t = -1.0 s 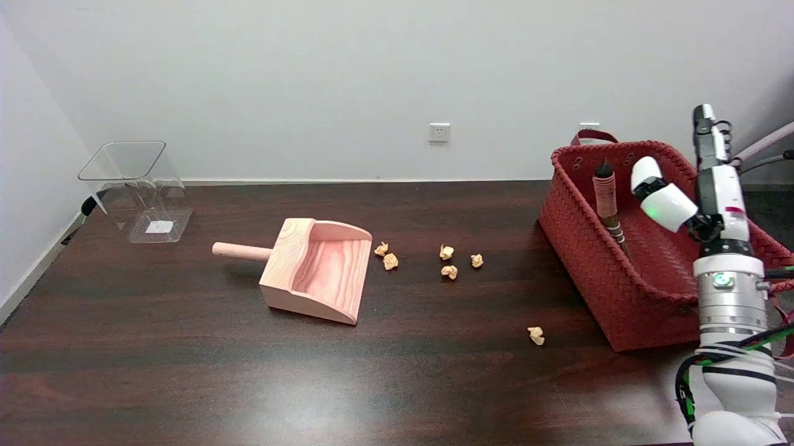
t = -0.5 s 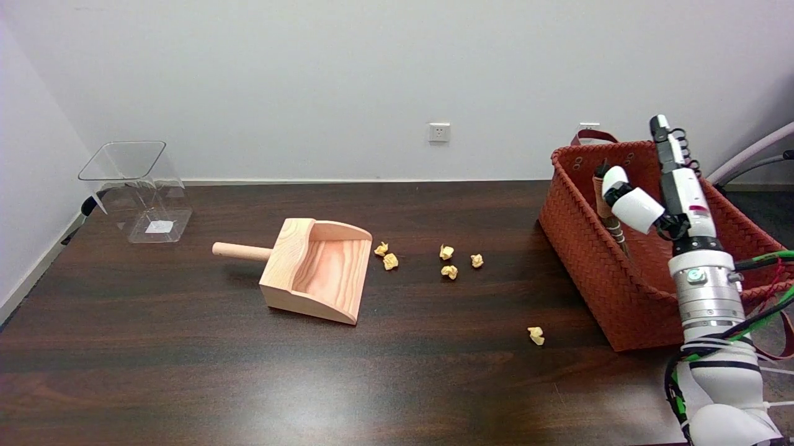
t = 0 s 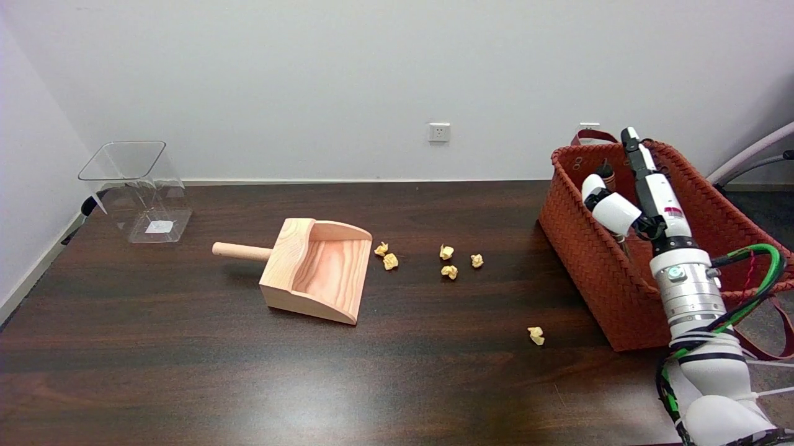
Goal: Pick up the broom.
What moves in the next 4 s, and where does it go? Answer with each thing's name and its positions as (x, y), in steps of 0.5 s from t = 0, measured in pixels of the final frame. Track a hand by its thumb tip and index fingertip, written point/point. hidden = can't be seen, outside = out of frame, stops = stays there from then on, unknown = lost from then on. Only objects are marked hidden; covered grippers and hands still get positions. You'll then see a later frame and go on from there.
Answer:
small broom with wrapped brown handle: (614, 228) (614, 228) (613, 229) (622, 231) (636, 222) (647, 200) (646, 171) (604, 166) (561, 172)
white robot hand: (592, 178)/(628, 130) (579, 182)/(615, 138) (569, 182)/(604, 142) (575, 176)/(612, 165) (587, 162)/(623, 164) (597, 130)/(628, 135) (591, 84)/(619, 90) (540, 71)/(572, 77) (491, 76)/(525, 84)

